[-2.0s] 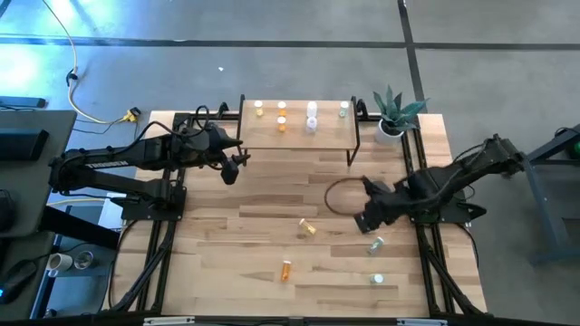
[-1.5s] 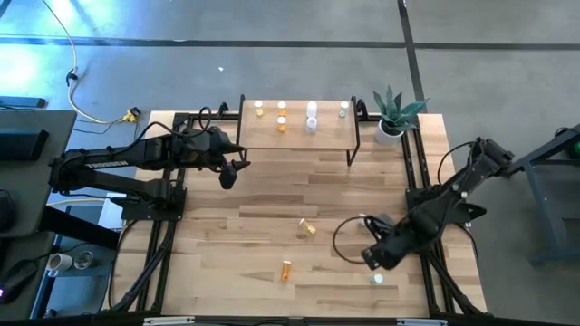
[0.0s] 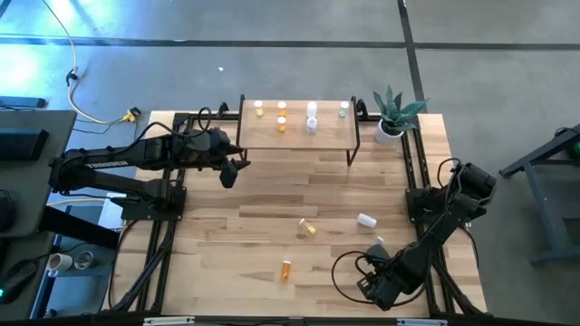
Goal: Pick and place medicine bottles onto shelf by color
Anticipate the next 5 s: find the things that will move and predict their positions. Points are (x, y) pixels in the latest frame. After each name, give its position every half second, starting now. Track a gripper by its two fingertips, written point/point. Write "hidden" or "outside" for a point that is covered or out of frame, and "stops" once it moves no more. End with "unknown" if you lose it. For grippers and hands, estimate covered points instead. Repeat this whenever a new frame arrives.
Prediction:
robot's right gripper: (373, 281)/(383, 274) (375, 280)/(381, 276) (371, 282)/(377, 278) (349, 265)/(354, 261) (320, 230)/(325, 226) (318, 182)/(322, 177) (340, 132)/(345, 128) (344, 124)/(349, 120) (340, 129)/(344, 124) stops

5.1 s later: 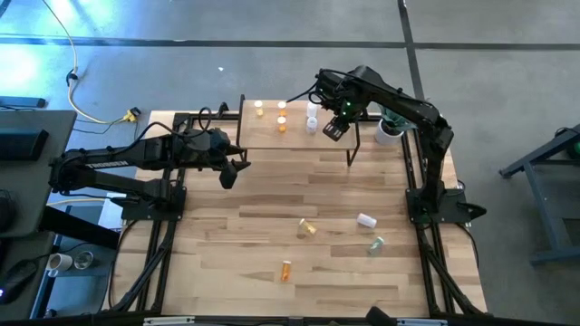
robot's left gripper: (244, 151)/(250, 163) (244, 151)/(250, 163) (244, 151)/(250, 163) (244, 151)/(250, 163) (244, 151)/(250, 163) (240, 144)/(247, 157) (211, 140)/(221, 151) (196, 139)/(209, 144) (196, 145)/(210, 147) (203, 148)/(216, 149) (203, 149)/(216, 150)
robot's right gripper: (341, 129)/(345, 124) (341, 129)/(345, 123) (340, 128)/(345, 122) (341, 125)/(346, 119) (338, 124)/(343, 117) (332, 116)/(338, 109) (328, 97)/(334, 91) (331, 89)/(337, 83) stops

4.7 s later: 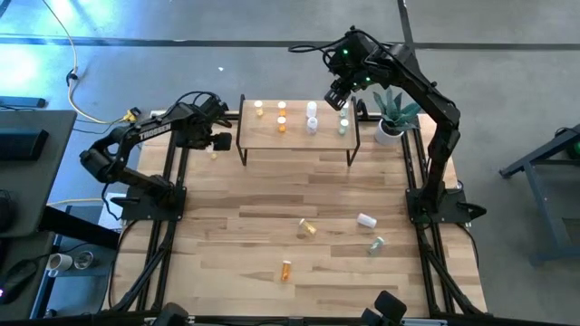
robot's left gripper: (204, 149)/(217, 150) (203, 149)/(216, 149) (205, 148)/(216, 149) (205, 151)/(214, 151) (205, 151)/(213, 151) (206, 151)/(212, 151) (206, 153)/(212, 154) (204, 149)/(210, 150) (212, 132)/(219, 134) (221, 108)/(228, 110) (231, 91)/(238, 93)

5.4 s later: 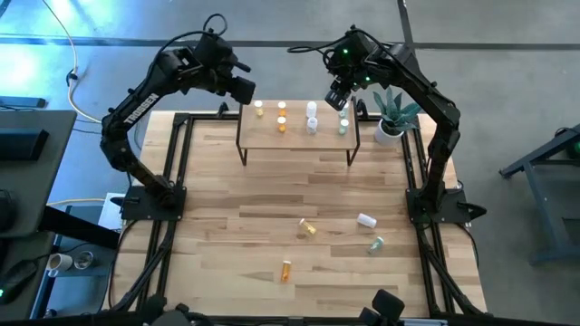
robot's left gripper: (239, 87)/(245, 89) (250, 110)/(256, 114) (252, 119)/(257, 123) (250, 120)/(256, 124) (253, 121)/(258, 125) (254, 122)/(259, 126) (256, 120)/(262, 126) (255, 119)/(263, 126) (256, 120)/(264, 127) (257, 115)/(265, 122) (256, 106)/(263, 113)

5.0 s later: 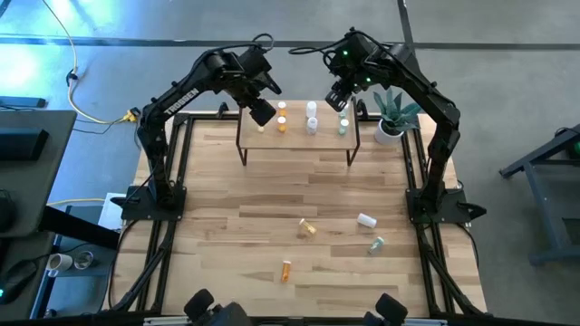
robot's left gripper: (256, 106)/(263, 113) (265, 114)/(271, 123) (256, 135)/(260, 144) (237, 154)/(241, 162) (228, 169)/(230, 177) (232, 183)/(232, 192) (235, 189)/(235, 198) (237, 195)/(237, 207) stops
robot's right gripper: (334, 91)/(339, 84) (333, 107)/(338, 99) (324, 128)/(329, 121) (321, 159)/(324, 150) (330, 183)/(334, 174) (343, 203)/(349, 197) (354, 219)/(361, 214) (355, 225)/(364, 220) (359, 230)/(370, 228) (331, 234)/(340, 228) (307, 226)/(314, 217)

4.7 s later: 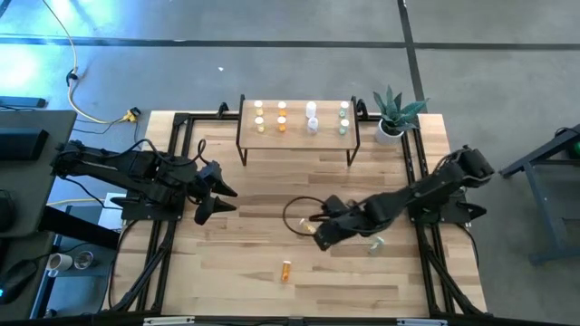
yellow medicine bottle: (307, 226) hidden hidden hidden hidden hidden hidden (262, 194) (263, 206) stops
robot's left gripper: (237, 197)/(236, 209) (237, 197)/(236, 209) (237, 197)/(236, 209) (237, 197)/(236, 209) (232, 193)/(230, 205) (225, 179)/(221, 192) (222, 164)/(222, 179) (233, 183)/(232, 197) (254, 196)/(252, 210) (264, 199)/(262, 213) (265, 202)/(263, 213)
robot's right gripper: (318, 229)/(326, 222) (305, 226)/(311, 217) (307, 232)/(313, 223) (309, 232)/(312, 227) (302, 232)/(305, 229) (273, 220)/(275, 216) (260, 199)/(261, 194) (261, 204)/(262, 199) (264, 213)/(265, 208) stops

